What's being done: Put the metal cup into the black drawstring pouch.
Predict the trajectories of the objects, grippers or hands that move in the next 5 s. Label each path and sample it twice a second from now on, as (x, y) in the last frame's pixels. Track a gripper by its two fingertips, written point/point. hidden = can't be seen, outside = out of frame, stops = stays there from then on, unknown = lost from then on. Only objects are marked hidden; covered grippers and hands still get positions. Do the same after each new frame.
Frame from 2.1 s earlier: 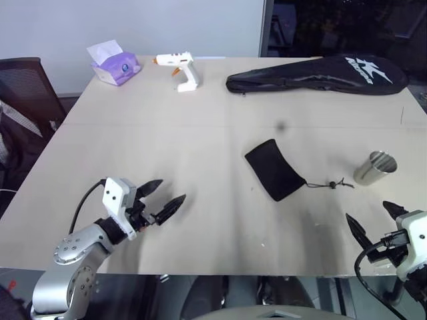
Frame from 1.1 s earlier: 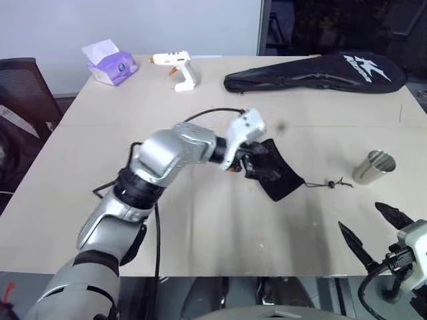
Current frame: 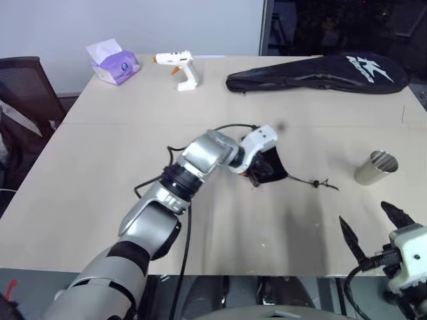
black drawstring pouch: (260, 157) (233, 138) (223, 134) (216, 138) (215, 140) (215, 142) (214, 144) (214, 143) (222, 136) (235, 132) (238, 136)
metal cup: (376, 168) (375, 167) (369, 167) (348, 169) (353, 174) (353, 174) (349, 173) (319, 163) (289, 149) (274, 143) (272, 152)
left gripper: (271, 168)/(273, 171) (244, 145)/(246, 147) (236, 141)/(238, 143) (229, 146)/(230, 149) (228, 149)/(229, 151) (228, 152)/(230, 155) (227, 154)/(229, 159) (221, 152)/(226, 161) (238, 142)/(240, 147) (256, 132)/(257, 137) (265, 138)/(265, 144)
right gripper: (339, 216)/(381, 202) (374, 176)/(414, 157) (373, 177)/(397, 159) (375, 170)/(389, 158) (357, 161)/(369, 145) (349, 183)/(360, 167) (342, 178)/(353, 165) (309, 169)/(324, 156) (277, 152)/(291, 143) (263, 142)/(276, 137) (262, 150)/(273, 145)

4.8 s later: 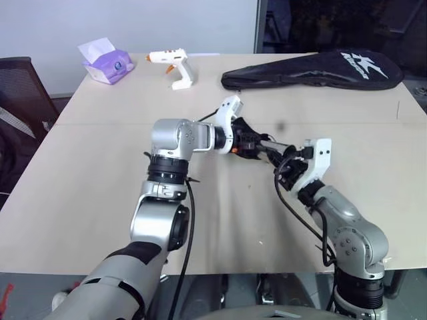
black drawstring pouch: (242, 137) (233, 134) (222, 136) (218, 136) (219, 132) (224, 131) (218, 129) (227, 120) (229, 124) (231, 128) (232, 128)
metal cup: (274, 151) (268, 153) (259, 148) (252, 145) (249, 144) (240, 142) hidden hidden hidden hidden hidden
left gripper: (267, 136)/(267, 142) (262, 141)/(262, 147) (247, 139)/(247, 145) (238, 135)/(238, 141) (242, 131)/(242, 136) (252, 135)/(252, 140) (236, 125)/(236, 130) (244, 120)/(244, 124) (241, 114)/(241, 118) (239, 109)/(239, 113) (237, 110)/(237, 114)
right gripper: (265, 149)/(276, 144) (258, 150)/(269, 146) (251, 145)/(261, 143) (246, 141)/(257, 140) (245, 140)/(255, 138) (234, 143)/(243, 137) (216, 135)/(225, 129) (223, 125)/(233, 120) (237, 137)/(254, 126) (250, 146)/(272, 130) (255, 138)/(276, 124)

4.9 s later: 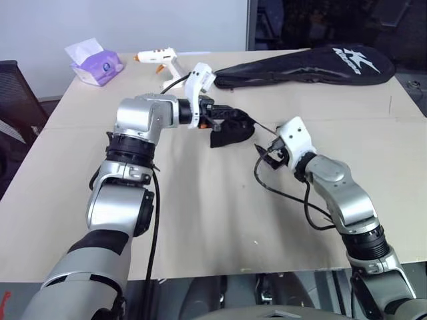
black drawstring pouch: (232, 129) (230, 127) (229, 126) (228, 124) (227, 120) (224, 117) (223, 115) (225, 115) (226, 117) (225, 116) (235, 133)
left gripper: (238, 111)/(238, 114) (233, 109)/(233, 112) (231, 106)/(231, 110) (229, 103)/(229, 107) (226, 99)/(226, 102) (224, 95)/(224, 98) (225, 94)/(225, 97) (225, 93)/(225, 96) (225, 93)/(225, 96) (225, 93)/(225, 97) (231, 100)/(237, 108)
right gripper: (254, 144)/(277, 127) (260, 112)/(272, 111) (255, 138)/(277, 125) (245, 141)/(269, 126) (234, 148)/(256, 133) (236, 145)/(251, 134) (236, 144)/(249, 136) (235, 145)/(247, 137) (235, 139)/(244, 133) (240, 135)/(244, 132) (260, 143)/(269, 138)

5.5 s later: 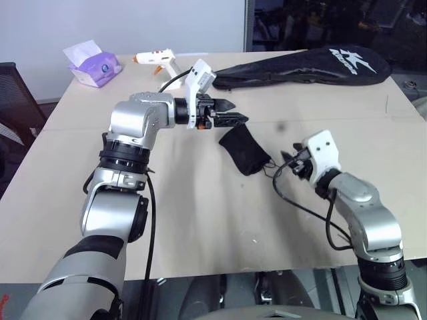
black drawstring pouch: (244, 149) (245, 149) (249, 147) (253, 138) (253, 131) (251, 130) (245, 131) (236, 139) (234, 144) (236, 142) (239, 133)
left gripper: (236, 106)/(249, 119) (246, 137)/(254, 154) (256, 149)/(259, 158) (258, 127)/(258, 131) (254, 109)/(254, 112) (251, 105)/(250, 108) (245, 105)/(244, 108) (246, 117)/(244, 120) (252, 126)/(250, 130) (258, 129)/(256, 134) (255, 117)/(253, 122)
right gripper: (281, 151)/(294, 143) (284, 168)/(299, 161) (291, 178)/(306, 173) (287, 178)/(305, 172) (272, 159)/(292, 154) (263, 143)/(283, 139) (253, 143)/(273, 133) (228, 152)/(249, 137) (219, 158)/(241, 144) (227, 159)/(247, 147) (237, 159)/(258, 146)

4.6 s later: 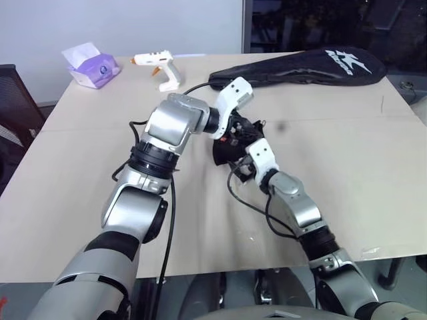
black drawstring pouch: (237, 143) (239, 131) (242, 119) (246, 111) (245, 116) (245, 120) (244, 122) (244, 137) (250, 148) stops
metal cup: hidden hidden hidden (246, 114) (246, 119) (246, 123) (244, 125) hidden hidden hidden hidden
left gripper: (257, 130)/(255, 136) (254, 113)/(253, 118) (252, 97)/(251, 101) (244, 88)/(244, 91) (245, 94)/(244, 97) (245, 99)/(244, 102) (242, 99)/(241, 102) (255, 114)/(256, 120) (288, 116)/(292, 131) (316, 121)/(316, 137) (299, 124)/(302, 138)
right gripper: (228, 161)/(247, 147) (239, 158)/(261, 146) (250, 155)/(275, 144) (255, 150)/(281, 140) (249, 146)/(274, 137) (243, 141)/(266, 134) (254, 137)/(262, 133) (296, 128)/(300, 126) (313, 124)/(317, 121) (311, 128)/(315, 125) (324, 144)/(333, 141)

